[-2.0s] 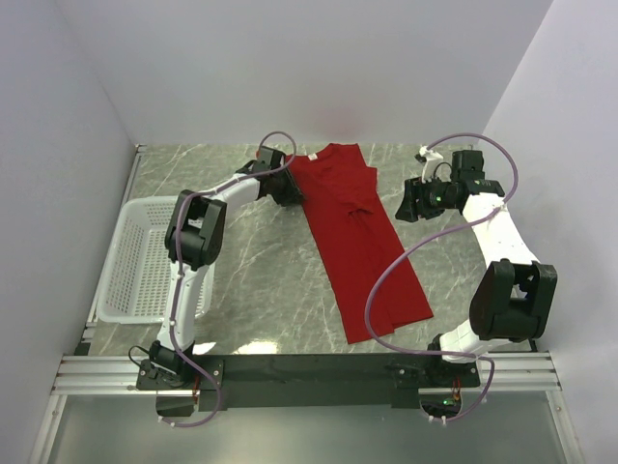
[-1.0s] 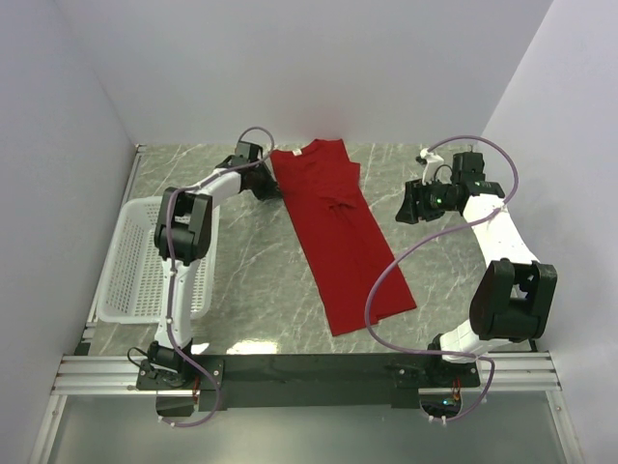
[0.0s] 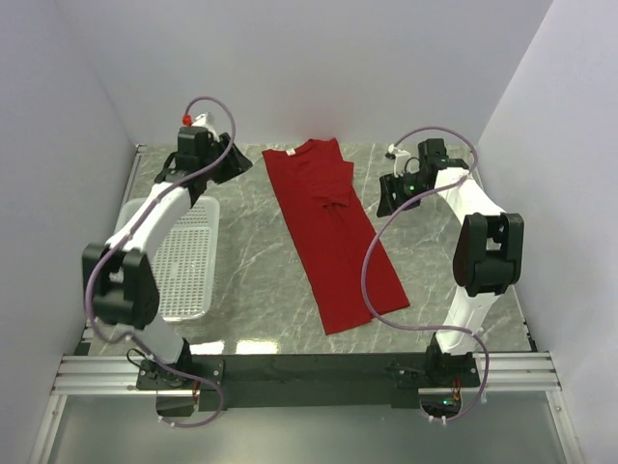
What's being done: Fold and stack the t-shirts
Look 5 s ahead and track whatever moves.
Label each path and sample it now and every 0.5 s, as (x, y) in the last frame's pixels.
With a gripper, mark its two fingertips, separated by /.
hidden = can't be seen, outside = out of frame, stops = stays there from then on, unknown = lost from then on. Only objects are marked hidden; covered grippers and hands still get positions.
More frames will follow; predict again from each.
red t-shirt: (334, 235) (334, 235) (334, 235) (334, 235) (334, 235) (332, 238) (326, 247) stops
robot's left gripper: (238, 170)/(251, 164) (266, 242)/(279, 234) (290, 276)/(302, 268) (294, 286)/(305, 278) (307, 280)/(314, 275) (311, 279)/(311, 279) (296, 291)/(296, 291) (275, 268)/(291, 262) (251, 255)/(272, 246) (247, 260)/(268, 250) (247, 261)/(268, 251)
robot's right gripper: (377, 215)/(390, 211) (377, 236)/(389, 232) (378, 244)/(389, 238) (378, 245)/(390, 240) (378, 248)/(390, 243) (378, 248)/(390, 242) (369, 231)/(380, 226) (352, 180)/(364, 185) (346, 182)/(354, 189) (347, 183)/(347, 183) (338, 178)/(338, 178)

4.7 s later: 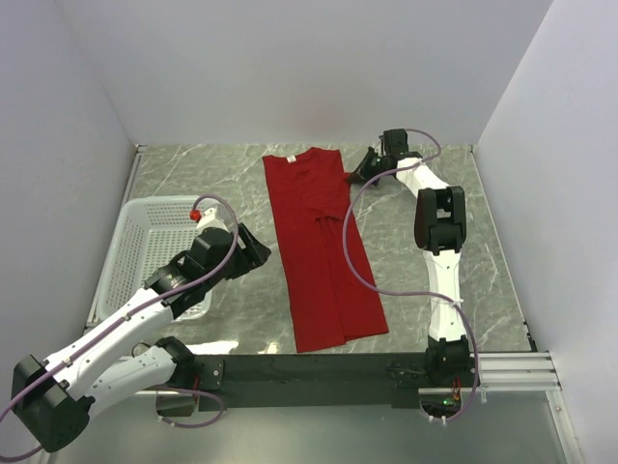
robot's left gripper: (247, 260)/(268, 250) (247, 263)/(268, 253) (247, 263)/(268, 253) (253, 261)/(273, 251) (265, 267)/(286, 264) (260, 269)/(279, 265) (257, 272)/(277, 268) stops
robot's right gripper: (346, 181)/(346, 181) (322, 180)/(322, 180) (291, 194)/(300, 191) (332, 180)/(341, 177) (337, 177)/(345, 173) (300, 193)/(312, 188) (308, 193)/(319, 193) (306, 194)/(316, 194) (308, 194)/(310, 194) (313, 192)/(313, 192) (345, 176)/(345, 176)

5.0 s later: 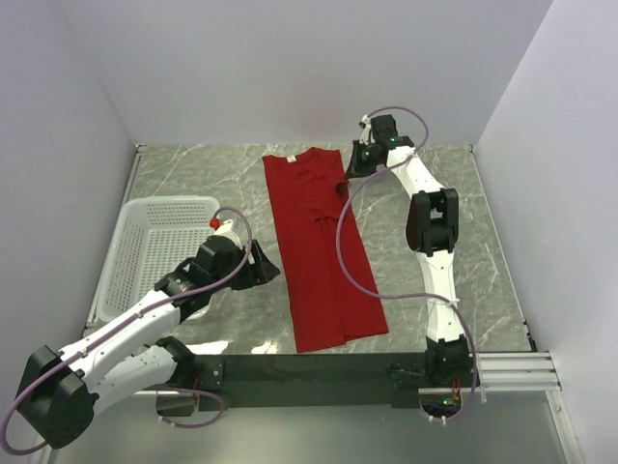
robot's right gripper: (345, 177)/(345, 177) (353, 167)/(359, 168) (350, 167)/(359, 169) (348, 176)/(356, 179) (347, 177)/(354, 179) (346, 178)/(354, 180) (349, 175)/(353, 176) (348, 176)/(355, 178) (347, 179)/(352, 180) stops

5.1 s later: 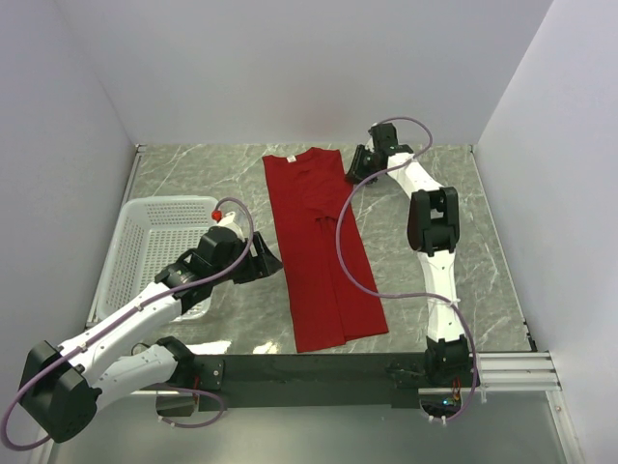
robot's left gripper: (261, 269)/(281, 264) (261, 269)/(281, 264) (261, 269)/(281, 264) (261, 269)/(281, 264) (260, 268)/(281, 263) (260, 268)/(281, 262) (260, 267)/(280, 261) (264, 267)/(284, 264) (289, 259)/(308, 287) (302, 307)/(309, 344) (293, 306)/(305, 342)
robot's right gripper: (346, 180)/(352, 182) (351, 178)/(357, 181) (345, 182)/(349, 183) (348, 182)/(348, 182) (345, 170)/(345, 170) (318, 182)/(318, 182) (288, 186)/(296, 185) (329, 206)/(334, 199) (379, 288)/(375, 273) (386, 311)/(382, 295) (387, 309)/(383, 292)

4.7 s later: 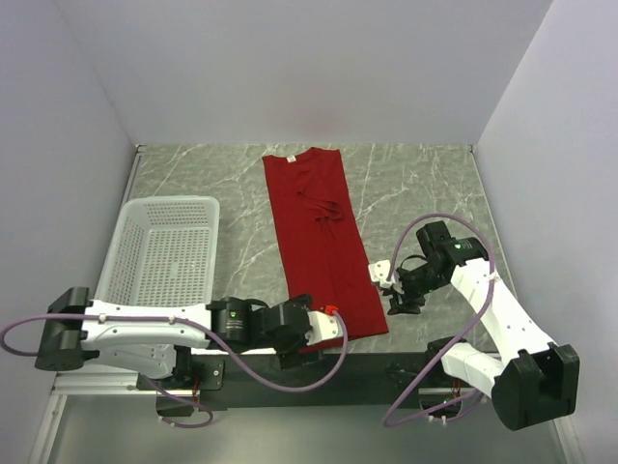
robot's left gripper: (299, 316)/(306, 352) (288, 299)/(306, 334) (260, 289)/(292, 303) (252, 292)/(283, 300) (260, 293)/(290, 308) (291, 300)/(305, 335) (301, 312)/(307, 347) (309, 313)/(316, 347) (308, 311)/(317, 335) (310, 317)/(310, 318) (311, 325)/(311, 325)
robot's right gripper: (388, 313)/(384, 296) (380, 316)/(374, 299) (350, 343)/(339, 328) (345, 353)/(336, 337) (333, 336)/(332, 336) (338, 329)/(338, 329) (335, 321)/(335, 321) (332, 319)/(332, 319) (331, 318)/(331, 318) (332, 317)/(332, 317) (348, 324)/(345, 308)

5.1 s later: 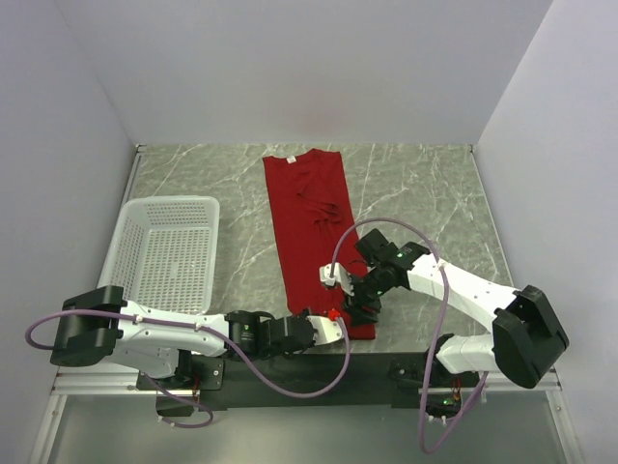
red t-shirt: (318, 243) (318, 244) (318, 245) (318, 245) (317, 241) (316, 230) (314, 222) (314, 219) stops
robot's left gripper: (311, 326)/(311, 326) (309, 327)/(310, 327) (309, 328)/(309, 328) (310, 331)/(310, 331) (307, 317)/(307, 317) (299, 275)/(299, 276) (296, 235)/(296, 235) (293, 233)/(293, 233) (290, 226)/(290, 227) (281, 199)/(295, 211) (267, 192)/(284, 199)
robot's right gripper: (351, 325)/(349, 309) (364, 335)/(362, 317) (367, 343)/(365, 328) (365, 332)/(365, 332) (359, 312)/(359, 312) (354, 265)/(354, 265) (342, 231)/(342, 231) (346, 224)/(346, 224) (341, 212)/(341, 212) (343, 200)/(351, 195) (347, 205)/(354, 200)

